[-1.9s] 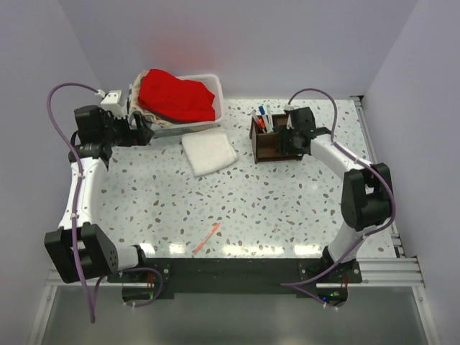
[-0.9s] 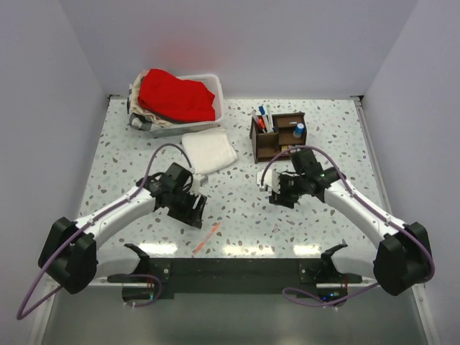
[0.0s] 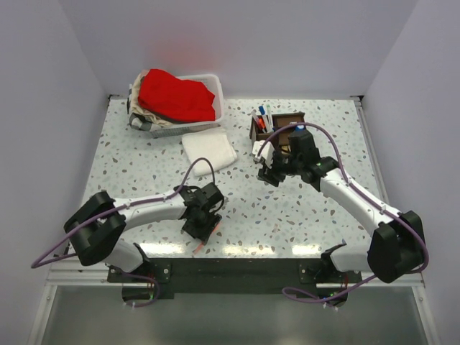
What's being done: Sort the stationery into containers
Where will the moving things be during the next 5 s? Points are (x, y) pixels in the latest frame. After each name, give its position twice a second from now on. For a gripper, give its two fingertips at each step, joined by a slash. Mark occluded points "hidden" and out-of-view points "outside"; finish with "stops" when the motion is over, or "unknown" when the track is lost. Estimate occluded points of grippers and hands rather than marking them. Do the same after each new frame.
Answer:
orange pen: (207, 238) (207, 238) (210, 235) (220, 210) (227, 195) (230, 191) (233, 189) (233, 188) (233, 188) (232, 190) (230, 194)
robot's left gripper: (196, 237)/(206, 243) (205, 238)/(207, 240) (212, 233)/(214, 235) (218, 211)/(220, 212) (224, 195)/(226, 196) (229, 191)/(231, 192) (231, 190)/(233, 191) (231, 190)/(233, 191) (231, 190)/(233, 191) (231, 191)/(233, 192) (227, 197)/(228, 199)
robot's right gripper: (258, 178)/(261, 164) (266, 176)/(270, 162) (279, 181)/(286, 168) (278, 192)/(285, 182) (270, 215)/(276, 215) (275, 227)/(284, 228) (273, 225)/(282, 226) (272, 228)/(280, 228) (275, 229)/(280, 229) (278, 230)/(279, 230) (273, 219)/(274, 218)

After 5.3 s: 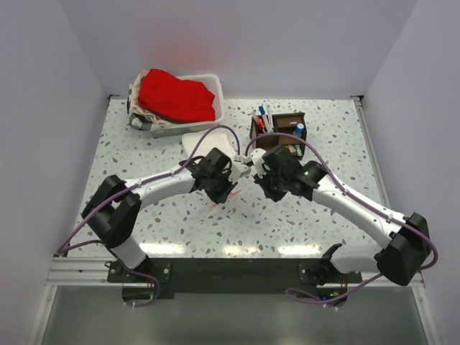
orange pen: (226, 199) (226, 203) (231, 203) (233, 197) (235, 195) (235, 195) (235, 194) stops
robot's left gripper: (224, 199)/(225, 201) (224, 203)/(225, 205) (230, 208)/(231, 209) (231, 199)/(232, 200) (232, 196)/(233, 197) (233, 196)/(233, 197) (233, 197)/(234, 198) (232, 191)/(232, 191) stops
robot's right gripper: (267, 194)/(268, 193) (285, 192)/(285, 190) (266, 186)/(266, 185) (258, 183)/(258, 182) (256, 181)/(255, 180) (256, 181)/(255, 179) (251, 178)/(251, 177) (250, 177)/(249, 175) (249, 174)/(248, 173) (250, 178)/(249, 177) (248, 178)/(248, 177)

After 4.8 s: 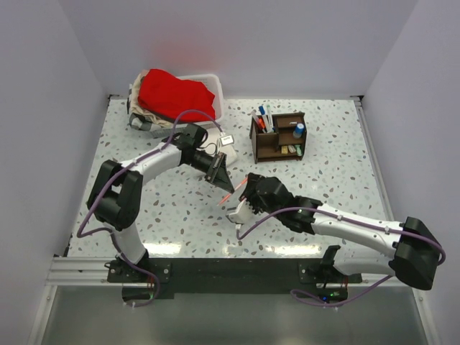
orange pen: (234, 190) (234, 190) (231, 188) (229, 186) (229, 184) (230, 183) (232, 187) (222, 178) (222, 136) (228, 116) (228, 114)
robot's left gripper: (234, 190)/(235, 190) (233, 191)/(233, 191) (233, 191)/(233, 191) (233, 190)/(233, 190) (235, 186)/(235, 186) (235, 187)/(235, 187) (237, 191)/(237, 191) (228, 181)/(229, 181) (225, 139)/(225, 140) (232, 116)/(232, 117) (233, 117)/(233, 117)
robot's right gripper: (248, 177)/(247, 176) (250, 179)/(249, 178) (248, 178)/(248, 176) (245, 176)/(245, 175) (246, 172)/(245, 171) (246, 174)/(245, 173) (246, 177)/(246, 176) (259, 158)/(264, 132) (254, 125)/(278, 112) (236, 109)/(246, 108) (228, 108)/(234, 105)

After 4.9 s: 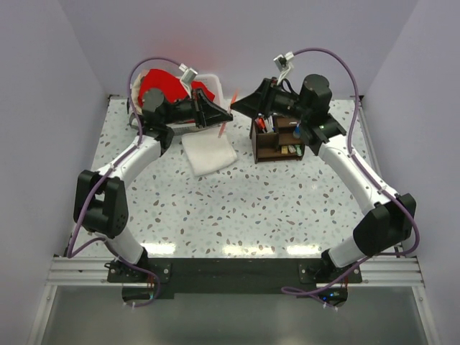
orange pen: (228, 114) (229, 112) (228, 111) (227, 111) (249, 117) (256, 123) (259, 126) stops
robot's left gripper: (232, 116)/(233, 117) (233, 115)/(233, 116) (232, 114)/(232, 115) (232, 115)/(232, 115) (219, 113)/(225, 121) (201, 121)/(215, 129) (202, 124)/(215, 132) (203, 126)/(216, 133) (203, 126)/(216, 133) (204, 125)/(216, 132) (174, 114)/(196, 122)
robot's right gripper: (231, 105)/(238, 103) (225, 108)/(231, 105) (228, 107)/(236, 104) (228, 103)/(230, 101) (243, 106)/(244, 106) (263, 122)/(264, 122) (262, 112)/(263, 112) (264, 109)/(265, 109) (265, 122)/(266, 122) (265, 118)/(276, 112) (307, 110)/(333, 108)

